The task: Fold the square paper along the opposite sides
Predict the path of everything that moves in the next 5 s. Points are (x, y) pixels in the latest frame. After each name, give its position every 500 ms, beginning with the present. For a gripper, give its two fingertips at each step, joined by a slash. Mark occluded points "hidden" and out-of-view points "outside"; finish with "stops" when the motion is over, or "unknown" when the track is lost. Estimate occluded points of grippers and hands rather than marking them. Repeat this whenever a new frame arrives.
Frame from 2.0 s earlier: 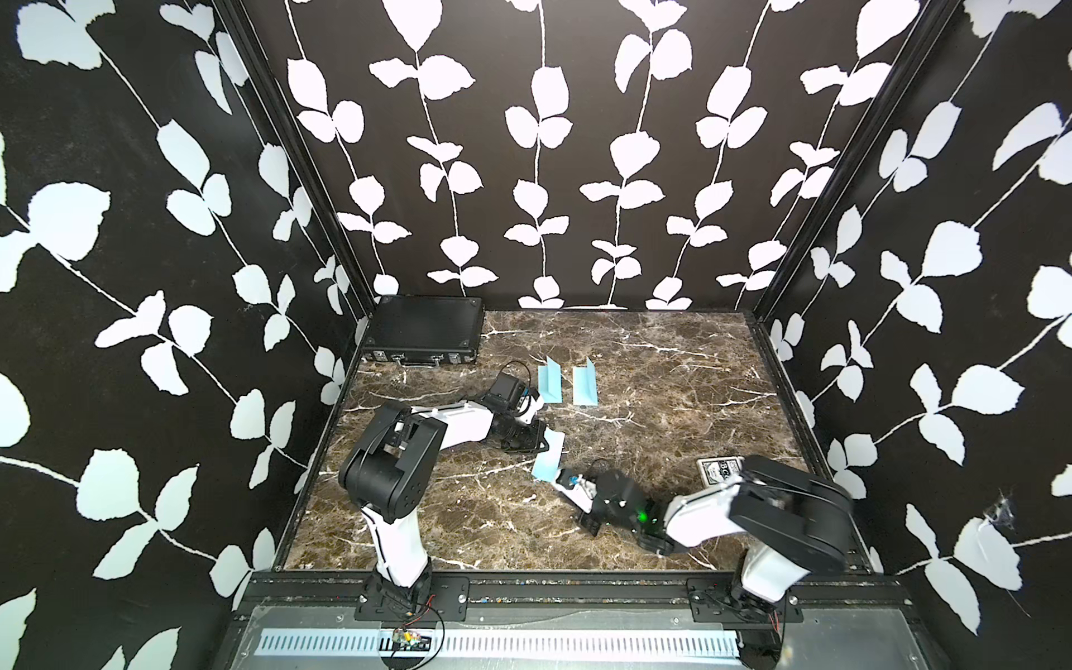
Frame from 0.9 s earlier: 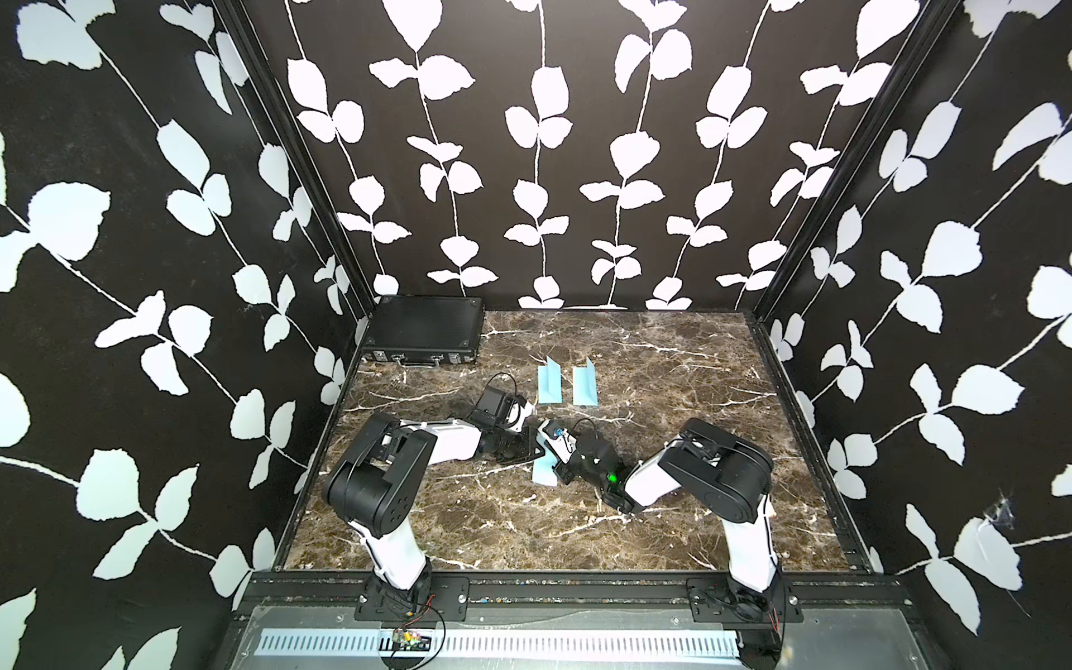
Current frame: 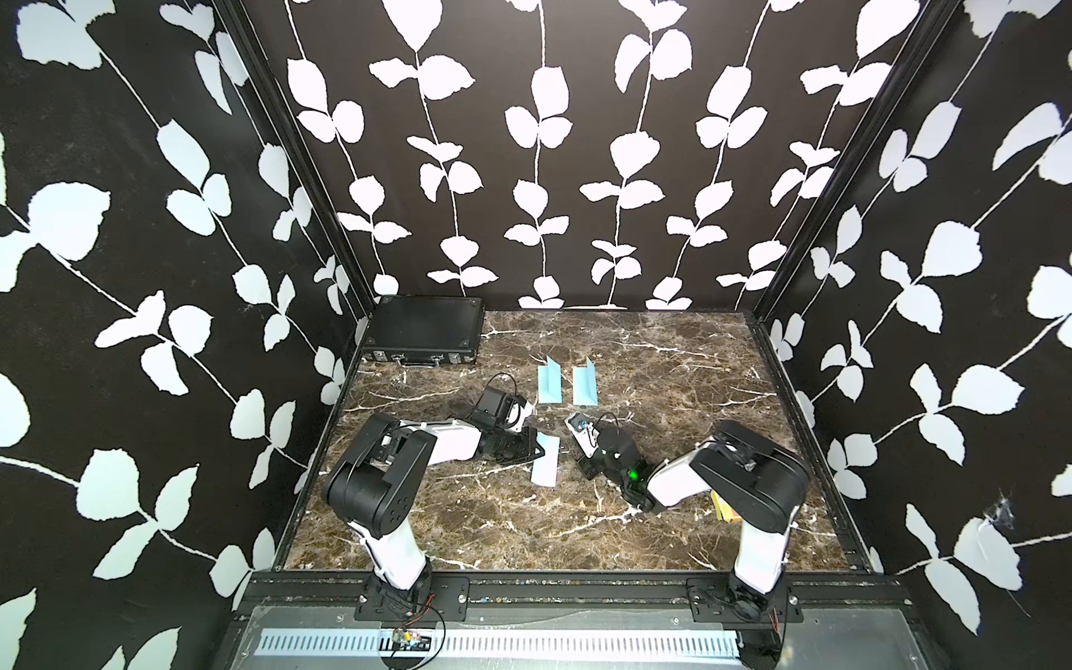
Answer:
robot's right gripper: (573, 439)/(574, 438) (552, 443)/(552, 443) (561, 434)/(561, 434) (548, 439)/(548, 438) (551, 451)/(551, 451) (566, 455)/(567, 455) (549, 466)/(549, 466) (558, 473)/(559, 473) (568, 474)/(568, 474) (548, 431)/(548, 431) (544, 439)/(544, 439)

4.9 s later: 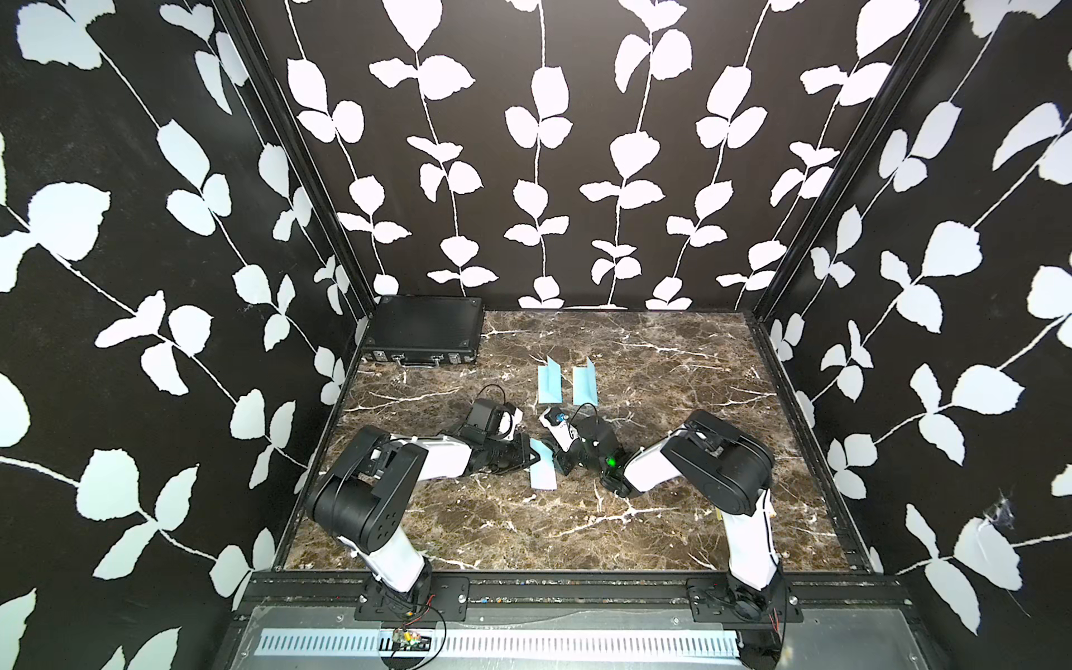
robot's right gripper: (543, 439)/(544, 438) (551, 437)/(551, 437) (565, 435)/(565, 435) (549, 470)/(549, 470) (551, 476)/(551, 475) (542, 480)/(542, 480) (546, 494)/(547, 493) (551, 498)/(551, 497) (554, 500)/(554, 500) (568, 500)/(568, 499) (546, 453)/(546, 453)

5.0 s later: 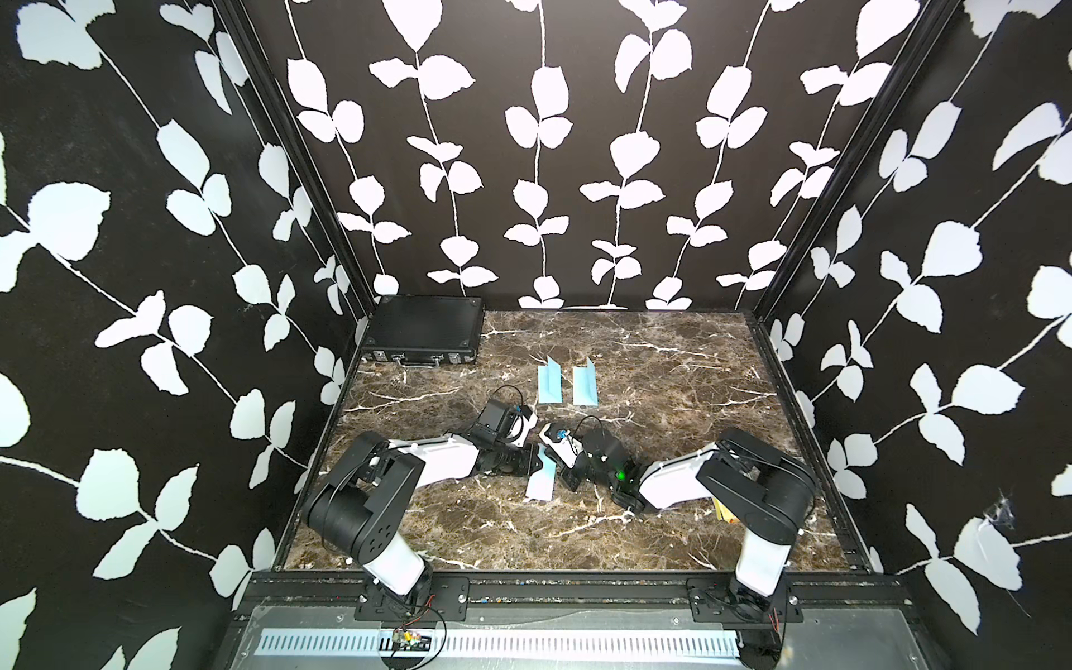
light blue folded paper: (543, 472) (543, 469) (542, 468) (550, 448) (572, 409) (569, 400) (571, 395) (573, 395) (610, 383) (624, 384) (627, 384)
robot's left gripper: (541, 465)/(541, 465) (540, 465)/(540, 465) (539, 464)/(539, 464) (553, 435)/(553, 435) (572, 400)/(572, 400) (569, 392)/(569, 392) (572, 388)/(572, 388) (572, 388)/(572, 388) (552, 386)/(571, 382) (549, 397)/(569, 393) (549, 397)/(569, 394)
robot's right gripper: (546, 453)/(546, 453) (549, 450)/(550, 450) (566, 442)/(566, 441) (573, 433)/(579, 429) (571, 412)/(576, 417) (585, 416)/(590, 422) (579, 416)/(583, 422) (581, 419)/(581, 419) (631, 395)/(631, 396) stops

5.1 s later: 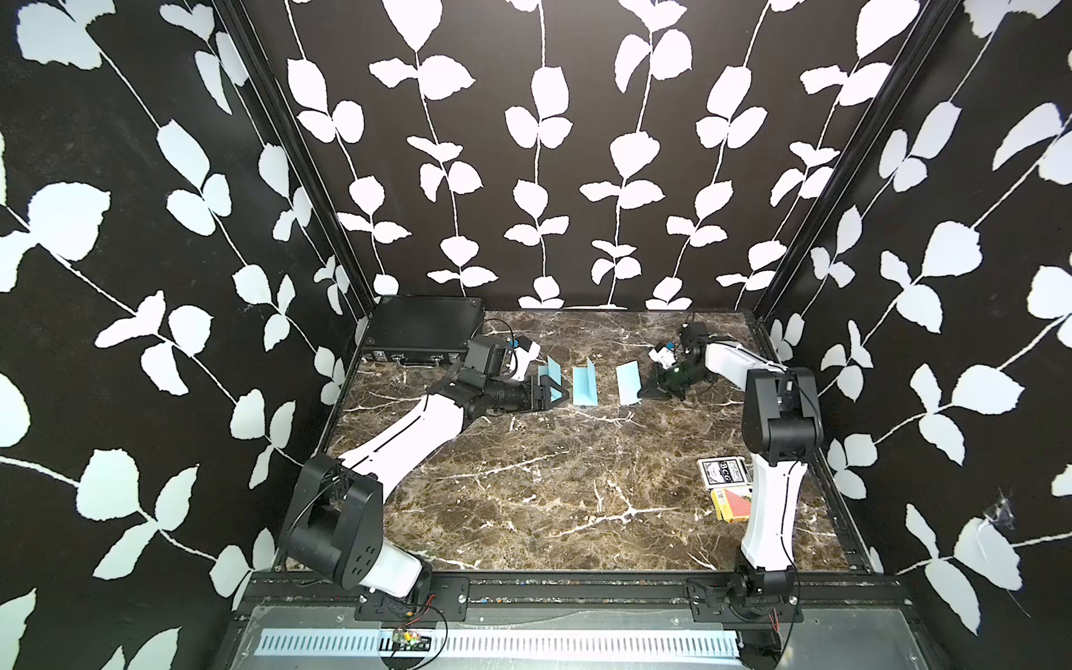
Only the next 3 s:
robot's left gripper: (549, 397)/(569, 394) (550, 399)/(569, 395) (550, 399)/(569, 395) (544, 398)/(567, 395) (473, 400)/(512, 400) (429, 403)/(468, 407) (422, 398)/(460, 401)
robot's right gripper: (639, 395)/(639, 395) (639, 391)/(640, 391) (640, 387)/(644, 389) (644, 387)/(655, 392) (693, 384)/(734, 388) (686, 420)/(728, 416) (693, 403)/(734, 403)

